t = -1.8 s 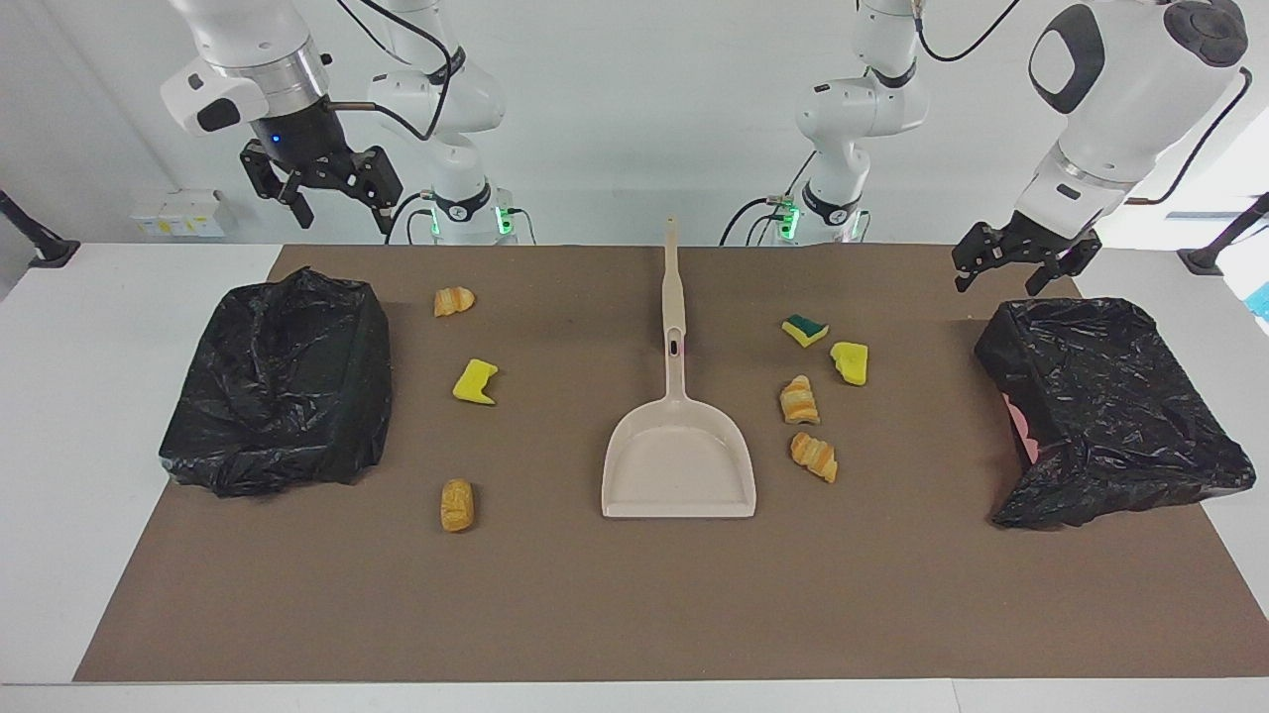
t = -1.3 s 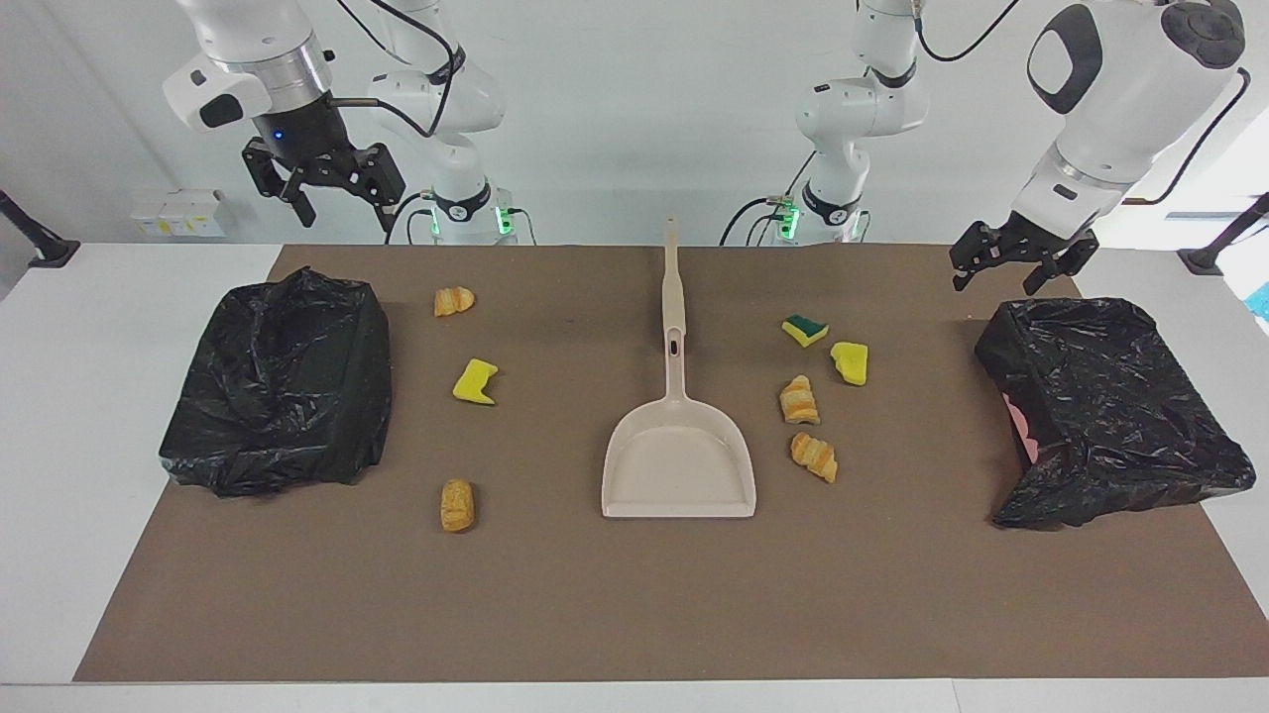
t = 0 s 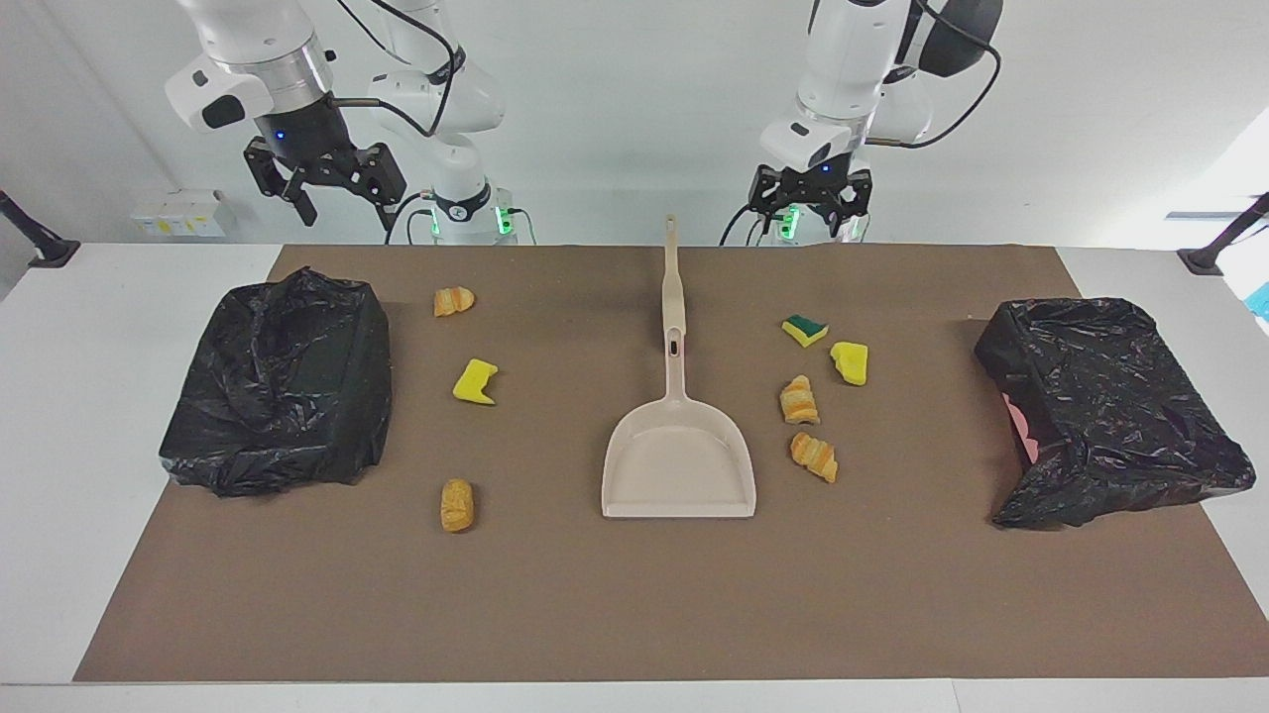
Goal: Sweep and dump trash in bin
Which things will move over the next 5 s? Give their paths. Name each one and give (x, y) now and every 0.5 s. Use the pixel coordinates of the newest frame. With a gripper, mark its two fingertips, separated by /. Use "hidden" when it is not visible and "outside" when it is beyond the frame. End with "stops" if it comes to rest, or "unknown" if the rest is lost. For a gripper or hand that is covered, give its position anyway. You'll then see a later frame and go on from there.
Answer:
beige dustpan: (678, 450) (678, 450) (678, 450) (678, 450) (678, 450) (678, 450) (678, 450) (678, 450) (669, 454) (652, 460) (640, 445)
beige hand brush: (672, 283) (672, 283) (672, 283) (672, 283) (672, 283) hidden hidden hidden hidden (711, 323) (773, 350)
robot's left gripper: (768, 231)/(830, 233) (709, 193)/(767, 197) (682, 197)/(734, 203) (658, 216)/(705, 222) (648, 232)/(693, 239) (645, 242)/(689, 248) (647, 244)/(687, 249) (652, 248)/(685, 252) (673, 262)/(685, 263) (694, 280)/(707, 279) (751, 302)/(764, 300)
robot's right gripper: (315, 221)/(388, 226) (313, 215)/(387, 219) (347, 250)/(419, 252) (475, 313)/(541, 314) (582, 335)/(642, 341) (636, 356)/(691, 359) (640, 369)/(693, 368) (650, 370)/(685, 369) (656, 373)/(674, 372) (603, 373)/(622, 368) (566, 376)/(582, 365)

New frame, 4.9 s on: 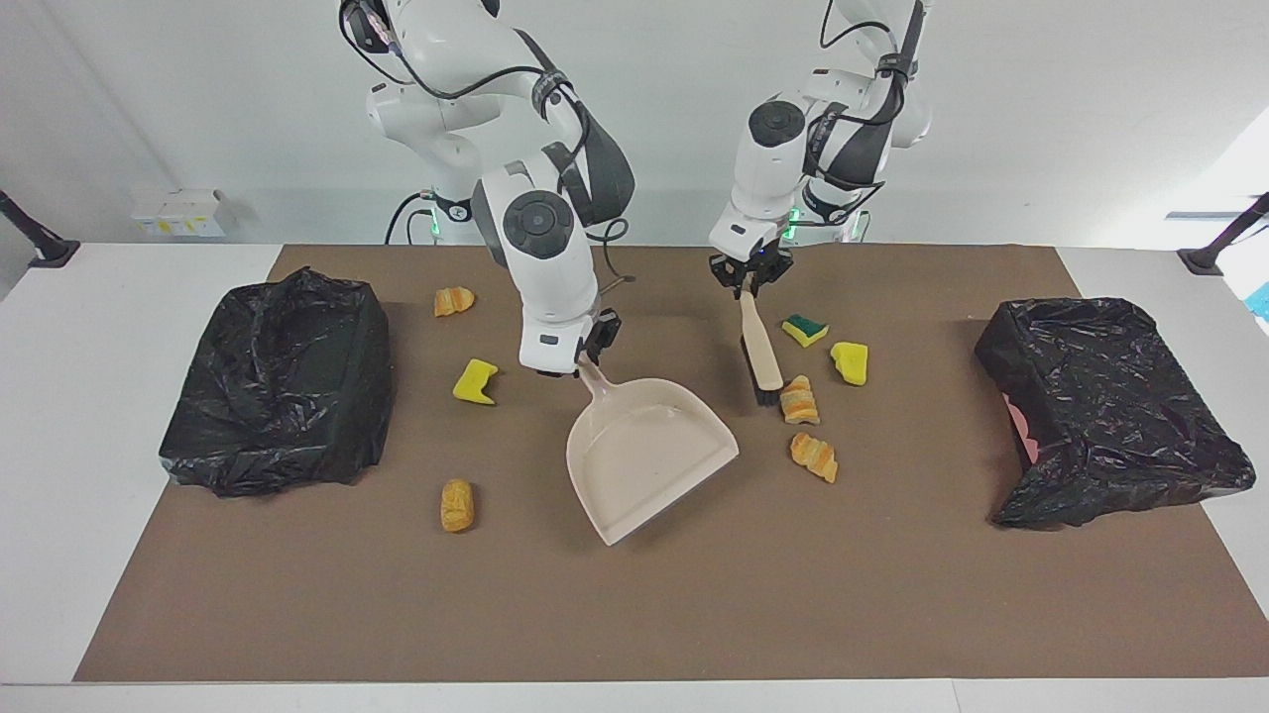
beige dustpan: (642, 448) (629, 434) (609, 419) (617, 410) (625, 412) stops
beige hand brush: (755, 343) (844, 378) (867, 415) (814, 404) (776, 379) (817, 355) (853, 313) (824, 323) (788, 355) (717, 372) (685, 373)
green and yellow sponge: (803, 329) (803, 329) (803, 329) (803, 329) (803, 329) (803, 329) (803, 329) (795, 334) (766, 356) (689, 370) (655, 372)
yellow sponge piece: (849, 360) (849, 360) (849, 361) (850, 362) (849, 360) (849, 360) (849, 361) (825, 369) (785, 399) (704, 425) (660, 419)
striped croissant piece: (799, 400) (799, 400) (798, 400) (788, 392) (752, 369) (752, 370) (752, 370) (752, 370) (735, 374) (658, 390) (620, 394)
striped croissant piece: (813, 456) (813, 456) (810, 454) (777, 439) (730, 410) (732, 410) (732, 410) (732, 410) (730, 415) (669, 435) (633, 435)
robot's left gripper: (736, 297)/(750, 295) (821, 323)/(836, 322) (856, 361)/(871, 362) (814, 350)/(829, 353) (788, 329)/(802, 334) (800, 316)/(815, 313) (816, 268)/(829, 262) (792, 283)/(803, 277) (757, 321)/(768, 315) (695, 334)/(708, 332) (661, 323)/(675, 323)
robot's right gripper: (575, 373)/(591, 363) (540, 387)/(552, 372) (515, 401)/(520, 384) (531, 413)/(531, 396) (540, 420)/(539, 403) (540, 419)/(541, 402) (539, 415)/(541, 399) stops

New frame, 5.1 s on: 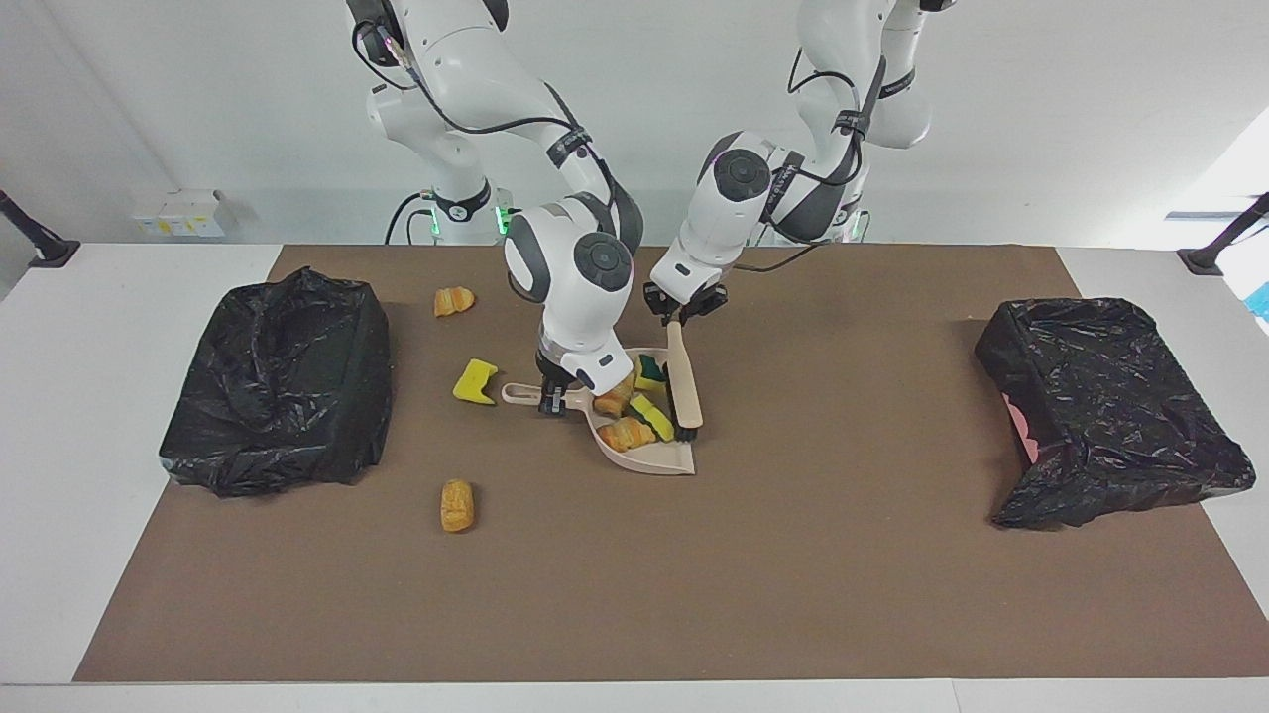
beige dustpan: (631, 408) (629, 414) (590, 401) (543, 383) (431, 348) (319, 321) (239, 315) (207, 324) (217, 335) (215, 321) (203, 299)
beige hand brush: (680, 372) (730, 392) (748, 391) (760, 389) (726, 348) (701, 318) stops
green and yellow sponge: (650, 372) (654, 382) (622, 370) (578, 353) (468, 318) (359, 293) (281, 290) (252, 303) (286, 322) (335, 330) (337, 329)
yellow sponge piece: (652, 416) (652, 424) (614, 411) (565, 393) (449, 356) (337, 326) (262, 319) (233, 331) (269, 348) (320, 355) (313, 356)
striped croissant piece: (615, 394) (615, 398) (580, 382) (535, 361) (425, 326) (315, 301) (234, 299) (199, 309) (244, 322) (305, 326) (303, 325)
striped croissant piece: (627, 434) (623, 438) (582, 425) (531, 407) (418, 373) (308, 347) (232, 340) (202, 349) (237, 364) (290, 372) (283, 378)
robot's left gripper: (664, 323)/(678, 323) (706, 338)/(720, 337) (738, 341)/(751, 338) (736, 336)/(750, 334) (692, 300)/(705, 298) (681, 279)/(693, 277) (678, 282)/(701, 280) (685, 297)/(731, 290) (738, 330)/(786, 320) (827, 336)/(880, 331) (899, 319)/(957, 319)
robot's right gripper: (544, 410)/(545, 393) (542, 410)/(544, 394) (509, 407)/(515, 391) (446, 361)/(453, 345) (318, 325)/(326, 308) (213, 312)/(220, 295) (112, 307)/(119, 291) (74, 307)/(80, 290) (103, 308)/(112, 291) (105, 265)/(114, 247) (63, 220)/(74, 203)

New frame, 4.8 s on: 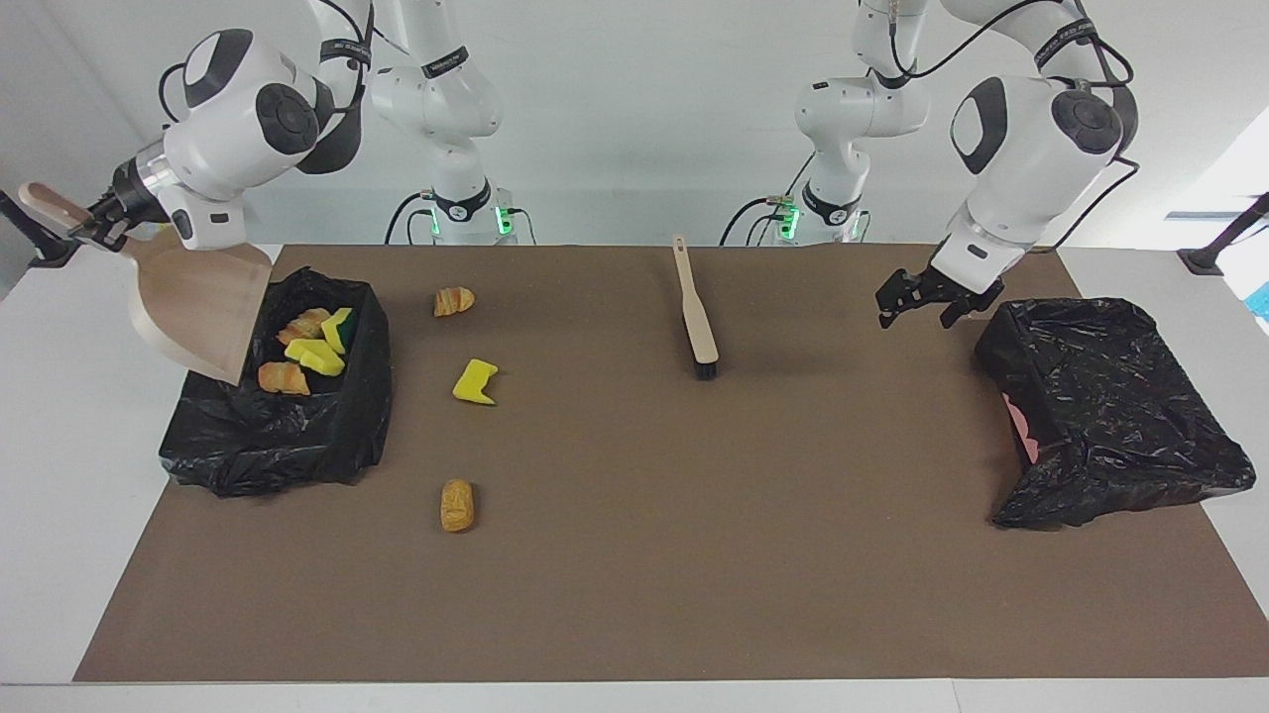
beige dustpan: (192, 301) (222, 297) (292, 329) (386, 373) (481, 436) (551, 489) (641, 492) (707, 485) (718, 481) stops
robot's left gripper: (884, 325)/(940, 324) (914, 310)/(974, 310) (917, 309)/(980, 309) (934, 292)/(1000, 295) (939, 286)/(1006, 289) (925, 281)/(991, 284) stops
robot's right gripper: (78, 237)/(89, 219) (81, 217)/(94, 200) (172, 265)/(189, 252) (300, 294)/(322, 285) (434, 335)/(457, 330) (536, 382)/(558, 381) (644, 392)/(664, 392) (689, 395)/(708, 395) (697, 393)/(715, 393) (696, 388)/(720, 387) (695, 355)/(726, 353)

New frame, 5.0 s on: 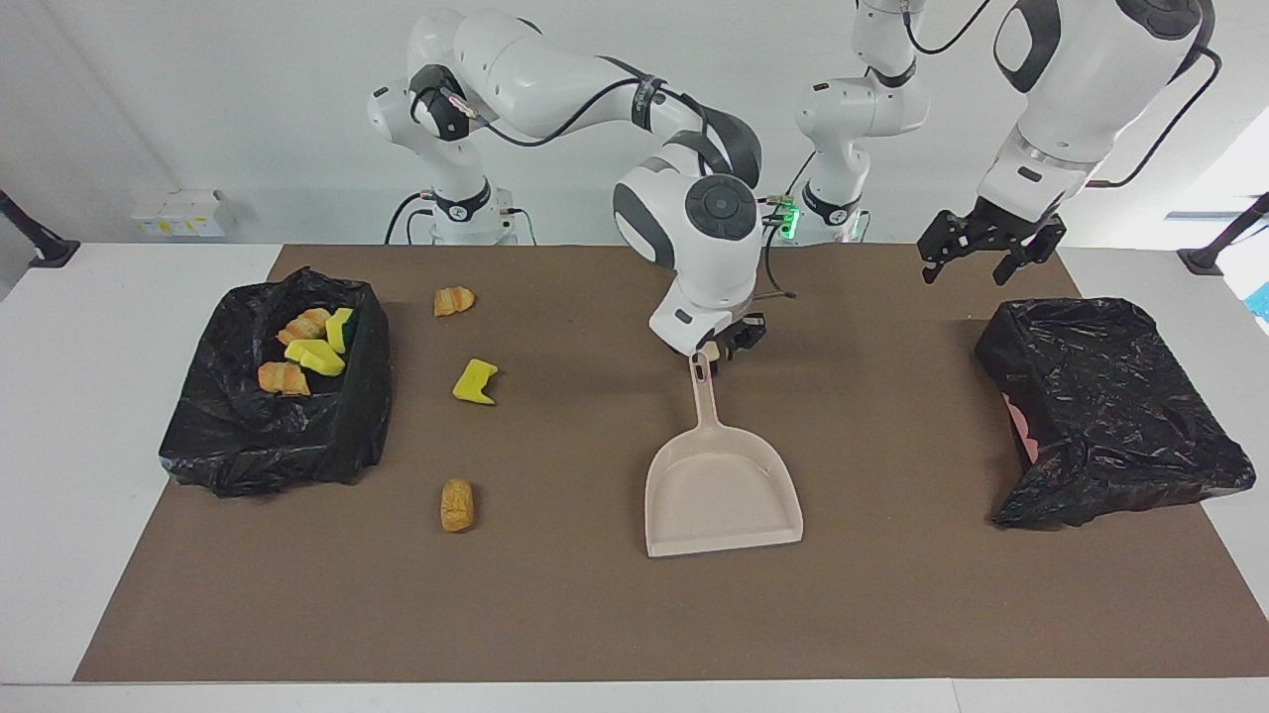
beige dustpan: (722, 483) (722, 483) (722, 483) (722, 483) (722, 483) (722, 483) (723, 483) (735, 485) (751, 500) (758, 492) (768, 481)
beige hand brush: (696, 315) (696, 315) (696, 315) (696, 315) (696, 315) (695, 312) (682, 294) (627, 277) (554, 279) (492, 270) (457, 253)
robot's left gripper: (931, 279)/(996, 279) (897, 306)/(961, 307) (803, 348)/(865, 348) (717, 382)/(773, 382) (682, 382)/(735, 380) (687, 385)/(729, 381) (690, 388)/(725, 384) (700, 392)/(719, 390) (739, 405)/(758, 406) (787, 394)/(805, 401) (817, 399)/(834, 409)
robot's right gripper: (695, 358)/(726, 356) (675, 269)/(708, 266) (652, 237)/(683, 232) (658, 244)/(694, 237) (664, 258)/(698, 252) (677, 251)/(690, 249) (674, 244)/(687, 243) (635, 223)/(648, 225) (581, 218)/(593, 224) (541, 211)/(551, 221) (510, 195)/(520, 205)

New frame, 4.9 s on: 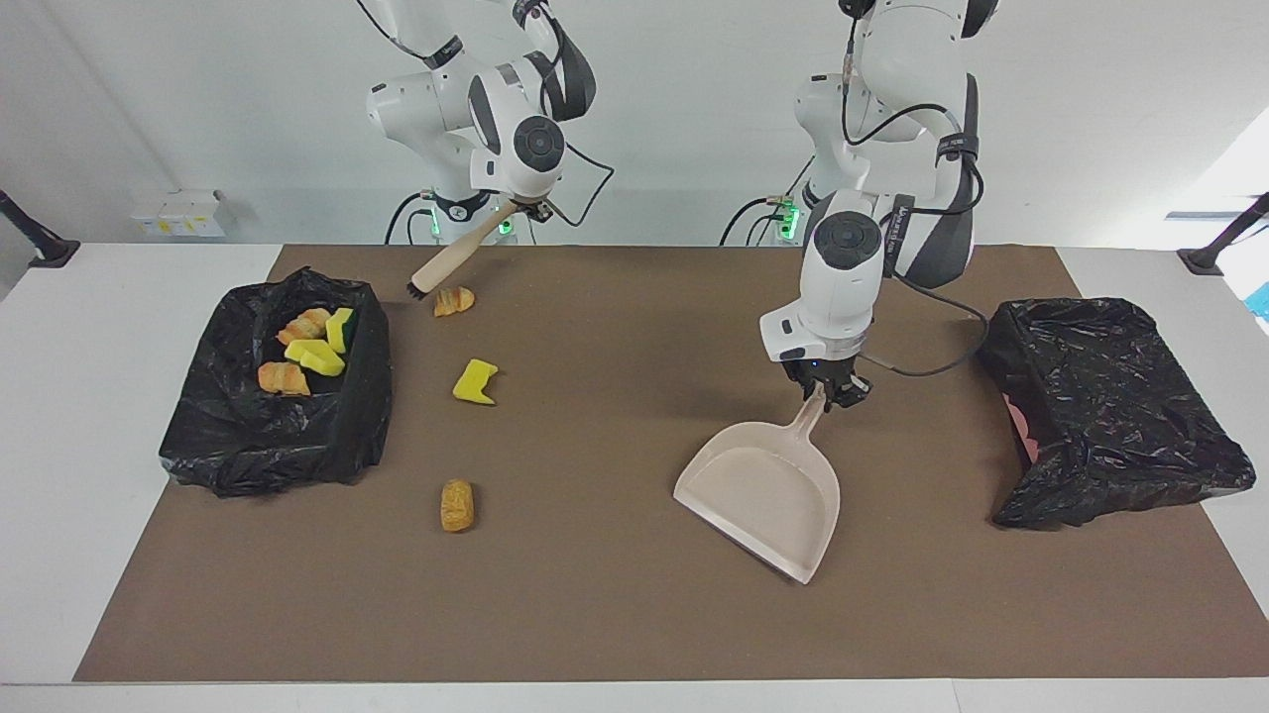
beige dustpan: (765, 489) (777, 449) (752, 405) (714, 387) (703, 389) (705, 389) (707, 381) (705, 374) (699, 364) stops
beige hand brush: (458, 252) (455, 257) (464, 277) (489, 317) (541, 330) (602, 313) (633, 303) (608, 296) (596, 298) (625, 301) (598, 328)
small croissant piece: (454, 301) (454, 301) (461, 309) (492, 351) (551, 364) (614, 351) (625, 348) (623, 350) (621, 348) (653, 349) (673, 357)
L-shaped yellow sponge piece: (474, 382) (474, 382) (474, 382) (480, 396) (500, 412) stops
robot's left gripper: (810, 398)/(827, 407) (864, 385)/(877, 400) (839, 361)/(846, 376) (793, 350)/(798, 364) (785, 349)/(791, 362) (784, 347)/(792, 360) (788, 343)/(794, 357) (788, 343)/(793, 357) (781, 337)/(785, 351) stops
robot's right gripper: (514, 197)/(523, 208) (507, 199)/(516, 209) (511, 219)/(521, 227) (526, 259)/(537, 264) (552, 264)/(566, 265) (597, 242)/(610, 240) (623, 234)/(637, 230) (608, 219)/(622, 218) (591, 222)/(604, 224) (605, 233)/(618, 230) (596, 245)/(609, 242)

